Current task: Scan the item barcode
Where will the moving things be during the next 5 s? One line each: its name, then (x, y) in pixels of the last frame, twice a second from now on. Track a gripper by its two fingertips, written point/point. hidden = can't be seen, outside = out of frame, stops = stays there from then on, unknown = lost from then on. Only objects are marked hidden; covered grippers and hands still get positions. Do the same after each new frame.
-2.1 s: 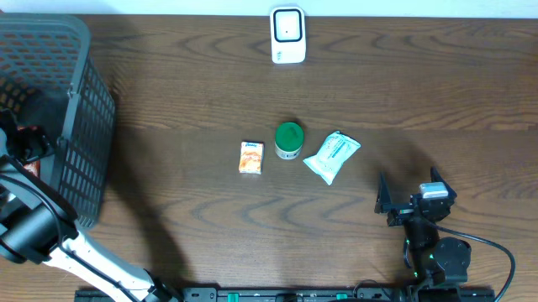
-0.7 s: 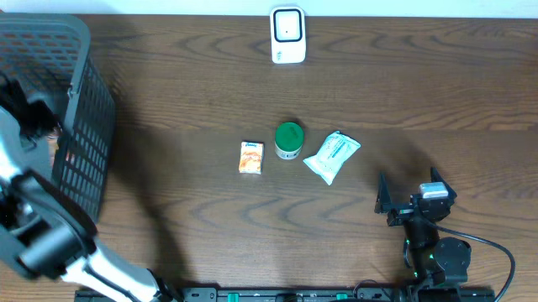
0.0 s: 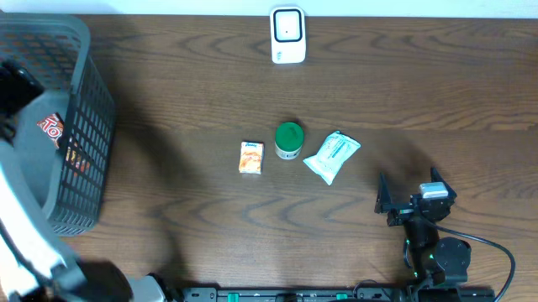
red candy bar: (64, 144) (65, 145) (66, 146) (66, 148) (58, 152) (47, 155) (47, 156) (48, 157) (48, 157) (76, 143) (146, 107)
robot's left gripper: outside/(29, 77) (40, 140)/(70, 112) (58, 154)/(84, 126) (62, 156)/(82, 135) (49, 154)/(56, 148) outside (19, 152)/(48, 119) (41, 172)/(69, 144) (51, 165)/(52, 164) (49, 162)/(50, 160) (20, 86)/(21, 84)

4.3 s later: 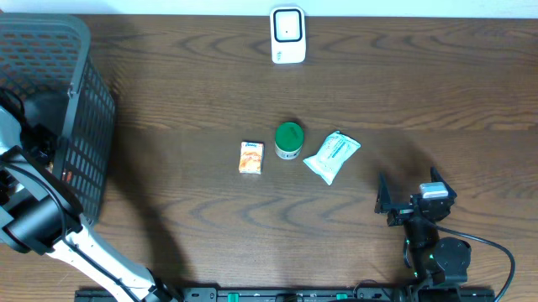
red candy bar: (48, 157) (118, 121) (187, 86) (257, 50) (320, 96) (361, 138) (357, 122) (337, 129) (341, 140) (346, 150) (350, 161)
robot's left gripper: (50, 165)/(52, 163) (23, 121)/(24, 119) (78, 44)/(80, 43) (267, 64)/(268, 64) (320, 97)/(320, 97) (363, 150)/(363, 150) (359, 134)/(360, 133) (339, 138)/(341, 138) (341, 157)/(342, 157) (349, 167)/(376, 160) (295, 85)/(347, 82)
robot's right gripper: (381, 174)/(427, 168) (381, 174)/(427, 168) (381, 174)/(427, 168) (381, 174)/(427, 168) (381, 174)/(427, 168) (381, 174)/(427, 168) (382, 173)/(426, 169) (389, 170)/(433, 171) (393, 168)/(435, 171) (394, 170)/(436, 173) (367, 190)/(401, 180)

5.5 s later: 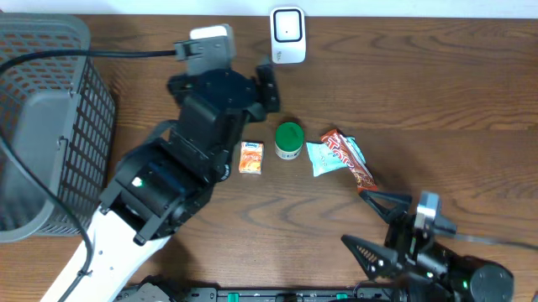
red candy bar: (350, 161) (350, 161) (350, 161) (350, 161) (350, 161) (350, 161) (351, 158) hidden hidden hidden (371, 120)
robot's left gripper: (203, 70)/(262, 60) (71, 102)/(133, 69) (47, 124)/(109, 89) (48, 127)/(112, 94) (48, 127)/(112, 94) (49, 130)/(113, 97) stops
robot's right gripper: (346, 235)/(360, 194) (352, 144)/(369, 148) (361, 135)/(388, 121) (338, 144)/(355, 128) (334, 140)/(350, 122) (332, 146)/(341, 137) (338, 137)/(338, 137) (370, 116)/(370, 116) (369, 81)/(369, 81) (374, 102)/(374, 102) (356, 106)/(356, 106)

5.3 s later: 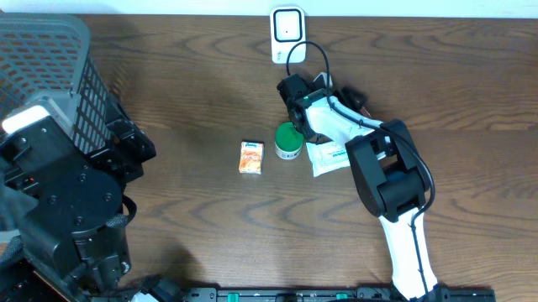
red candy bar: (368, 126) (368, 126) (368, 126) (368, 126) (368, 126) (368, 127) (368, 127) (368, 126) (364, 130) (360, 136) (359, 137)
robot's right gripper: (347, 114)/(364, 99) (332, 111)/(345, 98) (366, 83)/(368, 82) (377, 111)/(377, 111) (376, 112)/(376, 112) (363, 123)/(363, 123) (361, 122)/(361, 122) (379, 116)/(379, 116) (369, 143)/(369, 143) (371, 110)/(371, 110) (358, 132)/(358, 132)

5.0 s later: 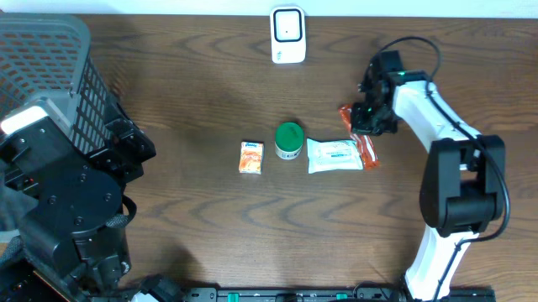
red candy bar: (359, 137) (357, 137) (355, 137) (354, 137) (354, 138) (354, 139) (350, 139) (343, 139) (338, 138) stops
robot's right gripper: (358, 132)/(358, 132) (342, 144)/(342, 144) (342, 93)/(342, 93) (341, 130)/(341, 130) (328, 143)/(328, 143) (340, 115)/(340, 115) (330, 133)/(330, 133) (314, 141)/(314, 141) (316, 134)/(316, 134) (313, 127)/(325, 126) (325, 107)/(356, 126)

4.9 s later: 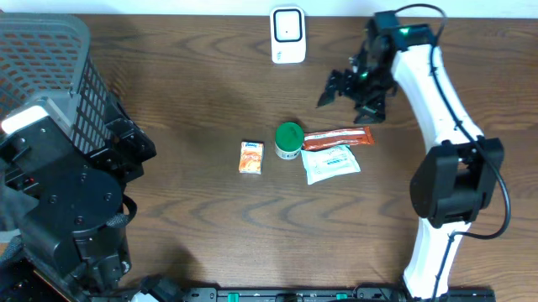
red candy bar: (338, 138) (338, 139) (337, 140) (337, 140) (334, 139) (329, 114) (318, 76) (306, 42) (293, 8) (294, 13) (307, 25)
robot's right gripper: (319, 104)/(352, 121) (338, 115)/(357, 148) (343, 108)/(354, 137) (337, 117)/(345, 142) (340, 135)/(340, 137) (340, 115)/(340, 115) (334, 60)/(334, 60) (308, 17)/(308, 17) outside (302, 13)/(302, 13) (317, 23)/(317, 23)

